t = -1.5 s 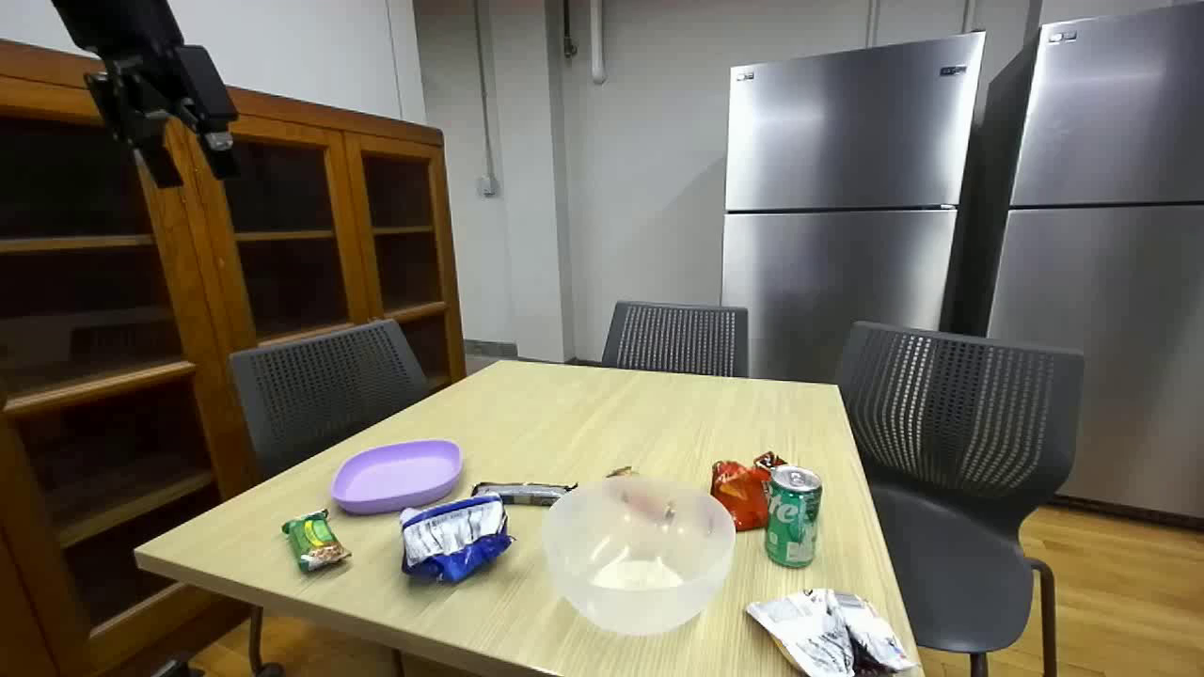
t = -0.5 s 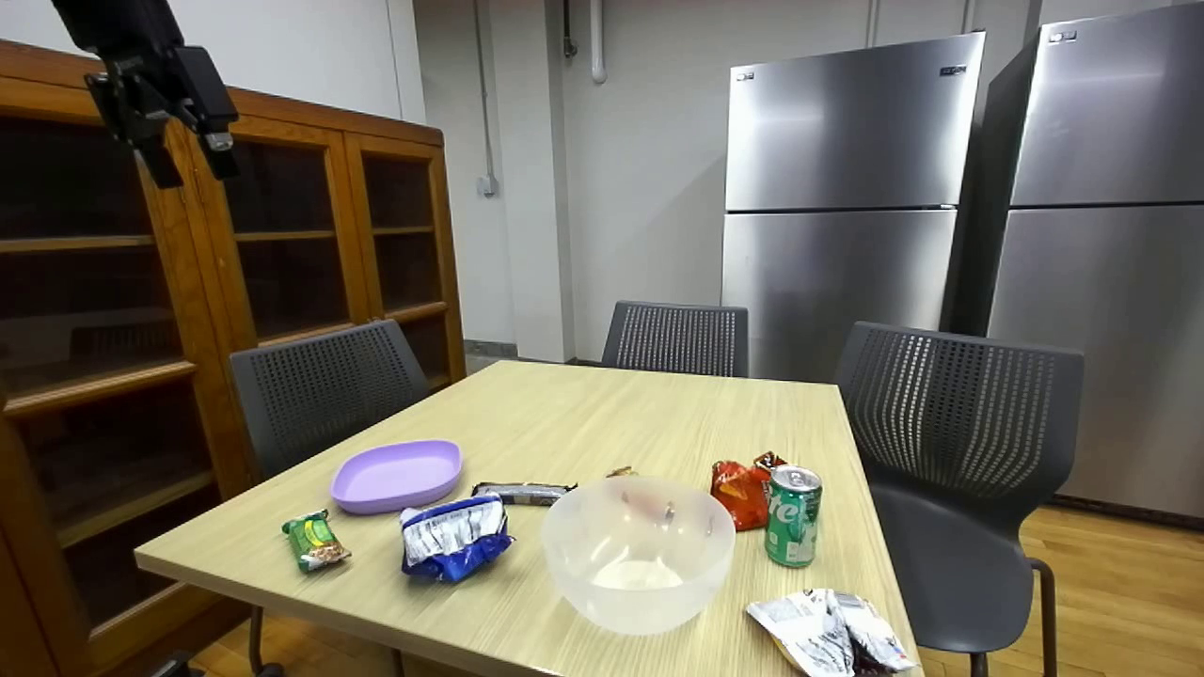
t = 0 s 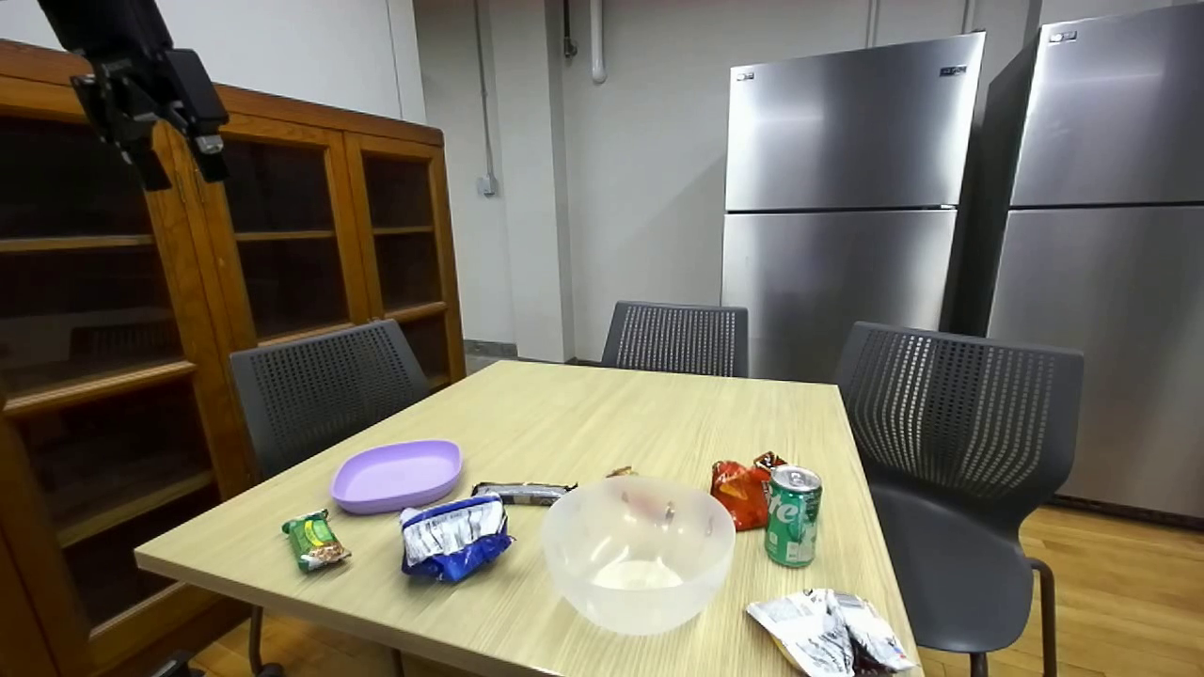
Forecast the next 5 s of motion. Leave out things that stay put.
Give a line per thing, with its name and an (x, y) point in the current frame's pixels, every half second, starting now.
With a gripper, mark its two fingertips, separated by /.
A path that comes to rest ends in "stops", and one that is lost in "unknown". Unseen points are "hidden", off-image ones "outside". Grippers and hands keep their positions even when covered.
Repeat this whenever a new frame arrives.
gripper: (224, 180)/(164, 189) (185, 237)/(117, 242) (206, 291)/(135, 295) (234, 344)/(156, 354) (244, 388)/(160, 401) (251, 427)/(165, 443) (267, 455)/(181, 475) (268, 459)/(181, 479) (268, 459)/(181, 479) (267, 463)/(181, 482) (289, 488)/(205, 506)

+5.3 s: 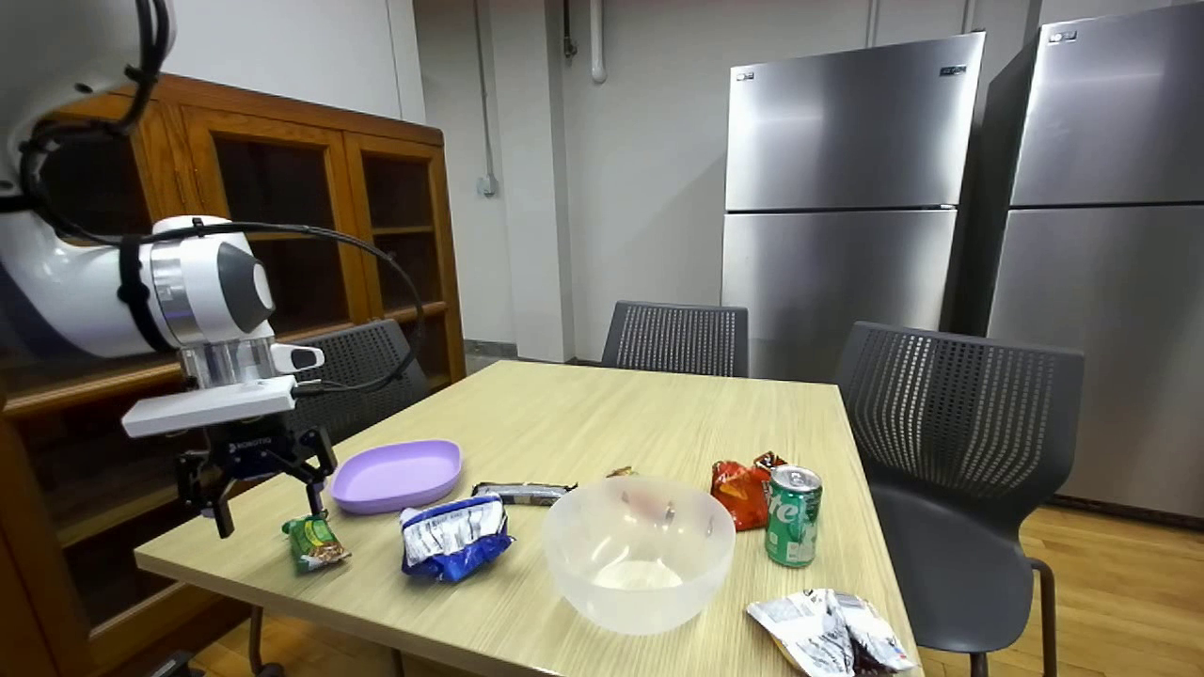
gripper: (315, 509)/(232, 531) (330, 526)/(250, 551) (324, 535)/(275, 552) (304, 545)/(300, 546) (291, 548)/(288, 549) (297, 526)/(278, 533) (329, 493)/(266, 520) (338, 491)/(259, 526) (339, 517)/(259, 551) (338, 526)/(261, 558) (327, 539)/(283, 557)

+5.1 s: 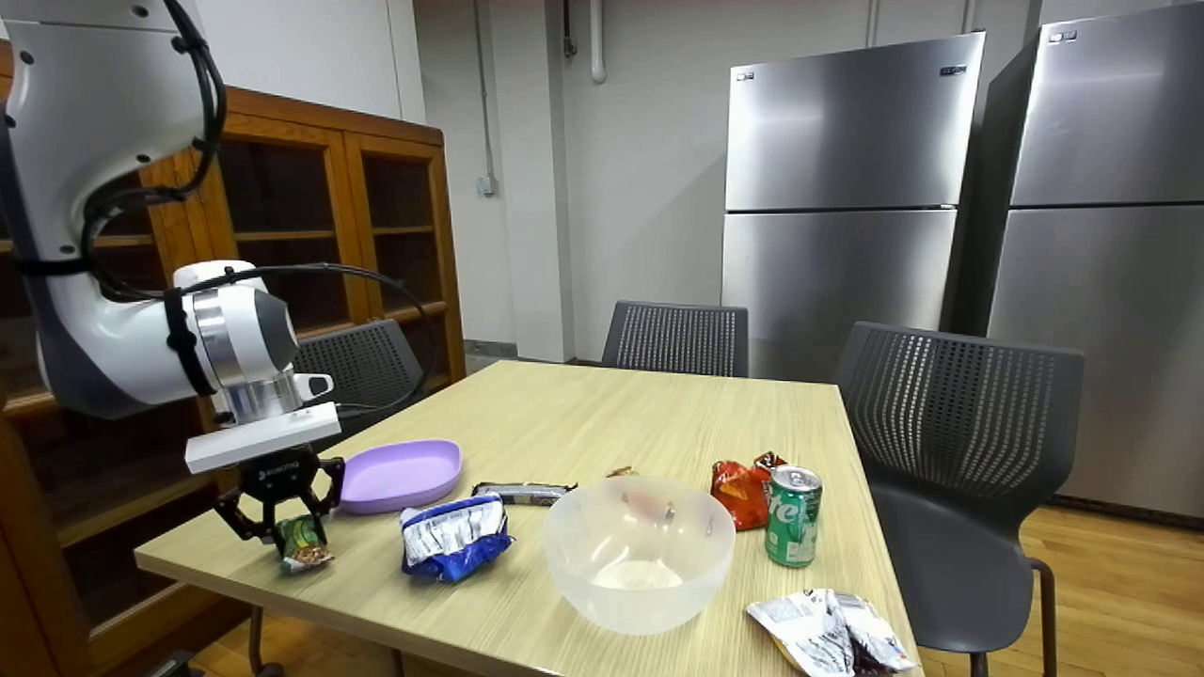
green snack packet: (301, 543) (309, 518) (316, 493) (327, 475) (338, 458) (347, 457) (354, 466) (361, 475) stops
gripper: (322, 541)/(289, 554) (332, 522)/(300, 535) (338, 491)/(307, 503) (351, 469)/(321, 480) (362, 452)/(333, 460) (366, 465)/(339, 471) (380, 465)/(350, 472) (392, 449)/(330, 463) (406, 437)/(340, 452) stops

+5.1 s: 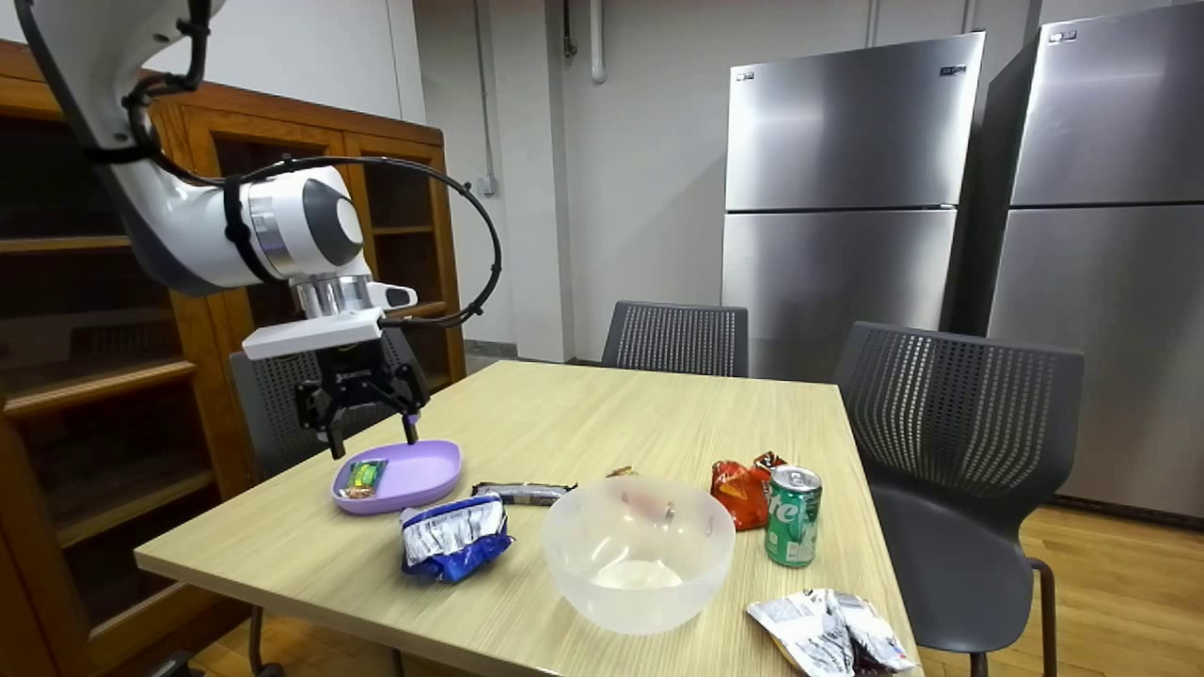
blue and silver chip bag: (453, 538) (453, 538) (453, 538) (453, 538) (453, 538) (453, 538) (452, 535) (445, 525) (453, 491) (506, 471) (553, 478)
gripper: (412, 441)/(344, 456) (436, 458)/(370, 468) (438, 481)/(379, 480) (436, 515)/(394, 504) (457, 530)/(426, 511) (466, 520)/(437, 501) (456, 522)/(444, 514) (442, 509)/(441, 508) (451, 478)/(450, 478) (501, 456)/(501, 456) (559, 444)/(559, 444)

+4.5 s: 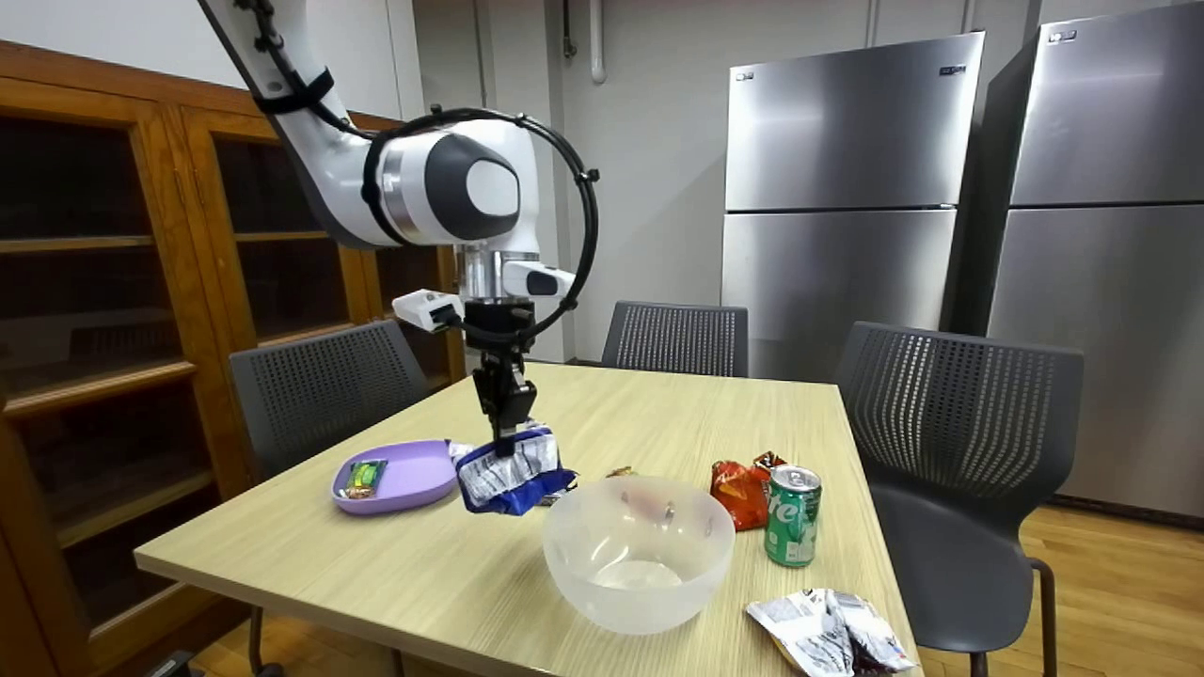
blue and silver chip bag: (510, 470) (556, 479) (602, 487) (627, 511) (628, 536) (628, 545) stops
gripper: (505, 455)/(505, 455) (562, 444)/(562, 444) (603, 459)/(603, 458) (623, 491)/(622, 491) (632, 497)/(618, 485) (642, 484)/(612, 462) (678, 473)/(642, 451) (756, 496)/(685, 480) (782, 513)/(698, 499) stops

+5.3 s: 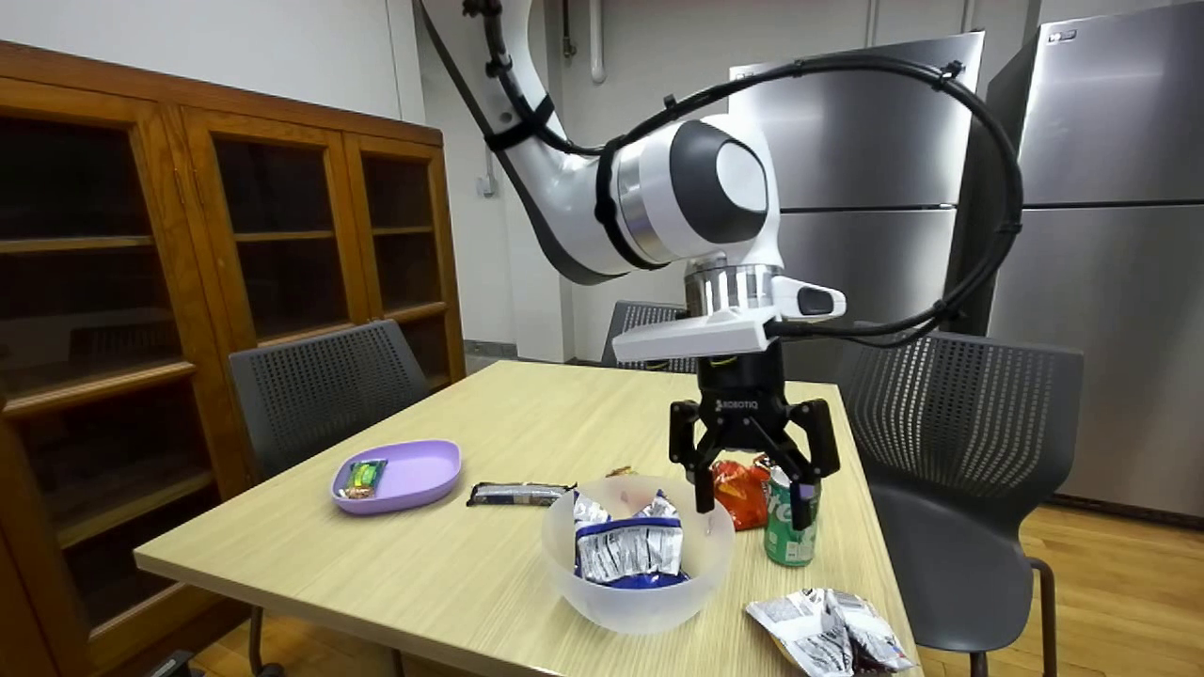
white and silver chip bag: (830, 634) (830, 634) (830, 634) (830, 634) (830, 634) (834, 633) (838, 632) (848, 589) (861, 530) (836, 491) (737, 490)
gripper: (802, 528)/(710, 514) (866, 540)/(761, 533) (872, 571)/(771, 567) (877, 601)/(777, 596) (900, 622)/(795, 615) (892, 636)/(813, 630) (861, 644)/(845, 643) (873, 624)/(871, 624) (903, 542)/(902, 542) (866, 488)/(865, 488) (743, 481)/(743, 481)

